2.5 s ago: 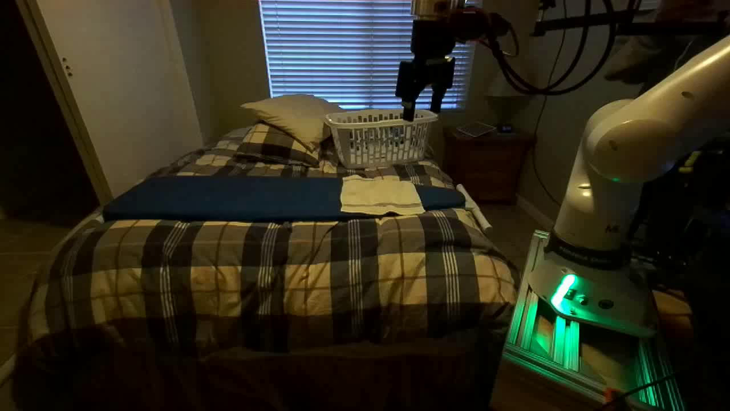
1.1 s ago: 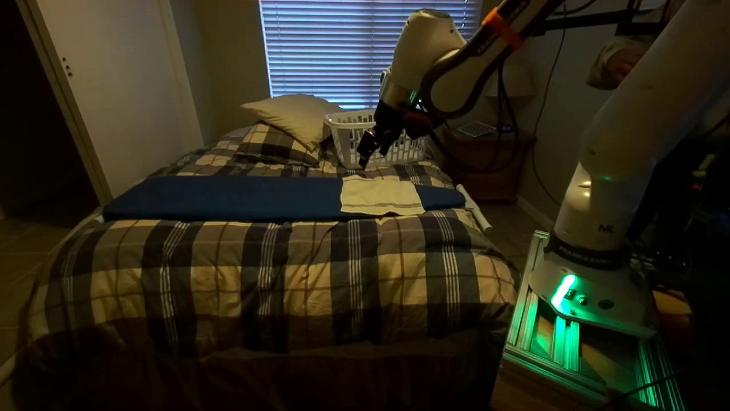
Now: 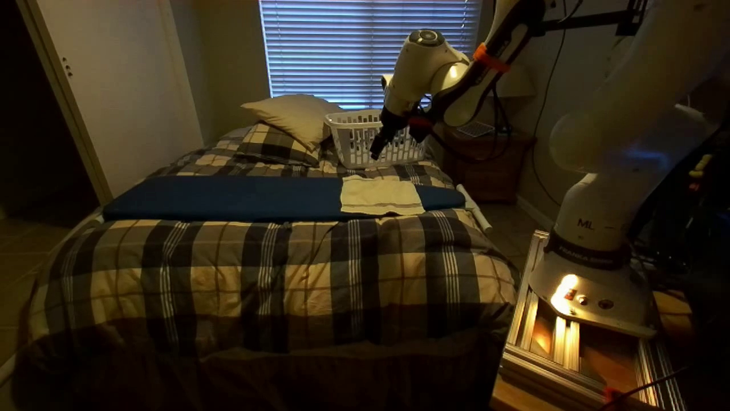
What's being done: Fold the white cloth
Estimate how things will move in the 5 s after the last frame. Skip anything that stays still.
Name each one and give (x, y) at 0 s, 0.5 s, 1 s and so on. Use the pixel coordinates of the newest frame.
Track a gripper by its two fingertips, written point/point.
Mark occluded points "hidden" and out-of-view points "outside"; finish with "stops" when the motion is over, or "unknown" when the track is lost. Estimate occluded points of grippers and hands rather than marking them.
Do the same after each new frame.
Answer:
gripper: (387, 142)/(374, 158) (383, 168)/(372, 186) (375, 195)/(364, 212) (364, 201)/(350, 216) (365, 200)/(350, 213) (364, 201)/(348, 213) (360, 204)/(342, 214) (358, 204)/(340, 214) (356, 205)/(339, 215) (350, 207)/(341, 213) (349, 203)/(348, 204)

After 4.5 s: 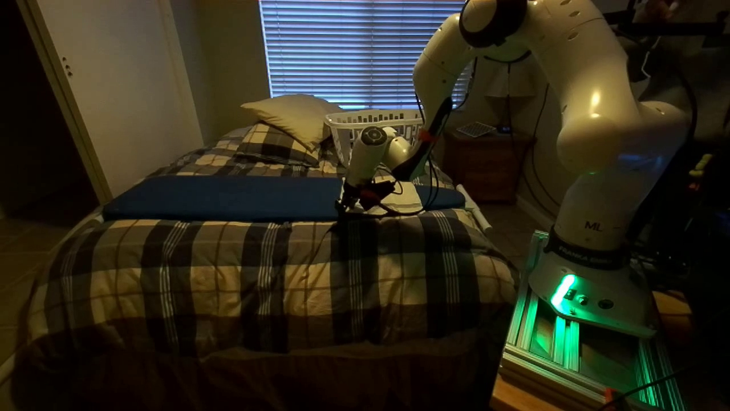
gripper: (351, 207)/(341, 214) (349, 203)/(348, 204) (357, 193)/(356, 193) stops

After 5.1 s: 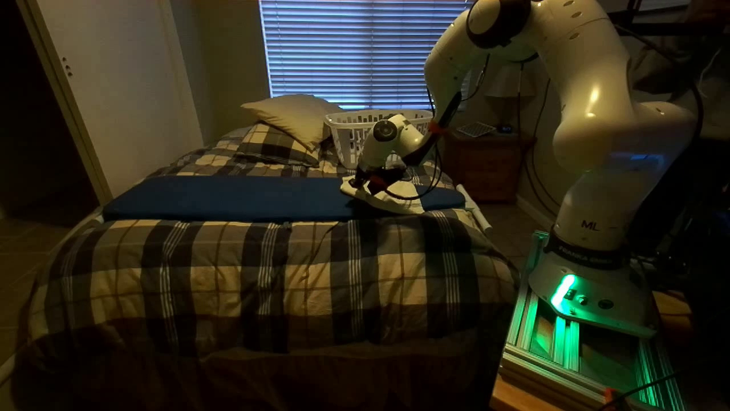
gripper: (359, 187)/(358, 188) (361, 175)/(360, 176) (372, 170)/(371, 170) (379, 170)/(378, 171) (385, 169)/(383, 169) (393, 169)/(392, 170) (398, 170)/(397, 171) (401, 169)/(399, 172) (406, 161)/(398, 173) (412, 156)/(402, 172) (415, 156)/(405, 172)

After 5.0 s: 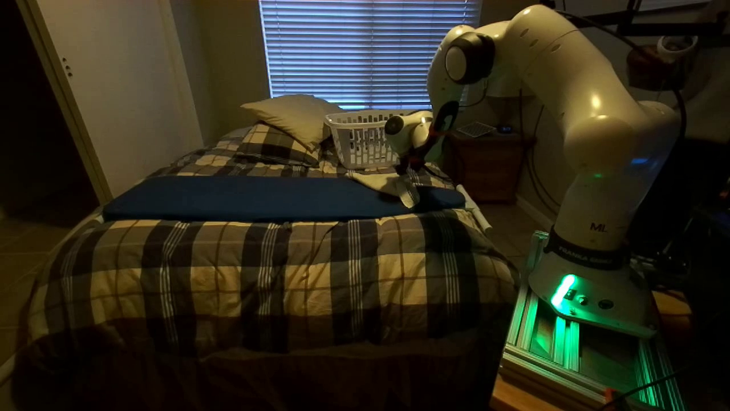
gripper: (415, 156)/(405, 172) (410, 159)/(398, 174) (398, 156)/(384, 168) (373, 162)/(356, 169) (359, 166)/(343, 173) (357, 169)/(342, 176) (353, 173)/(346, 176) (348, 171)/(347, 171) (357, 164)/(356, 164) (366, 162)/(365, 162) (383, 162)/(382, 163)

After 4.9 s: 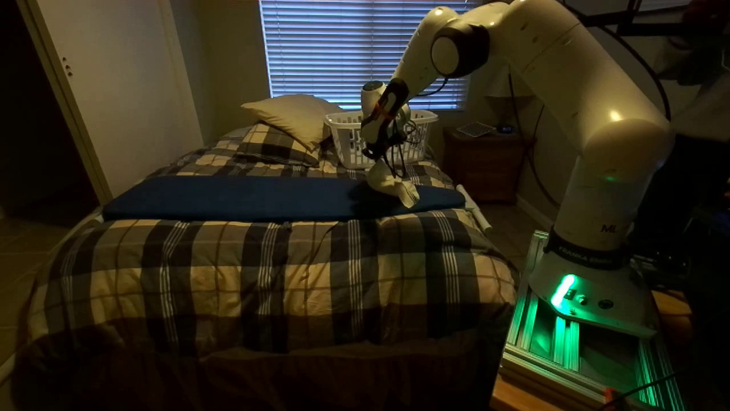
gripper: (378, 161)/(377, 161) (392, 168)/(391, 168) (403, 163)/(402, 164) (411, 167)/(411, 168) (415, 173)/(414, 174) (414, 180)/(413, 181) (415, 179)/(408, 188) (420, 172)/(405, 189) (414, 155)/(398, 170) (412, 118)/(393, 129) (414, 105)/(393, 112)

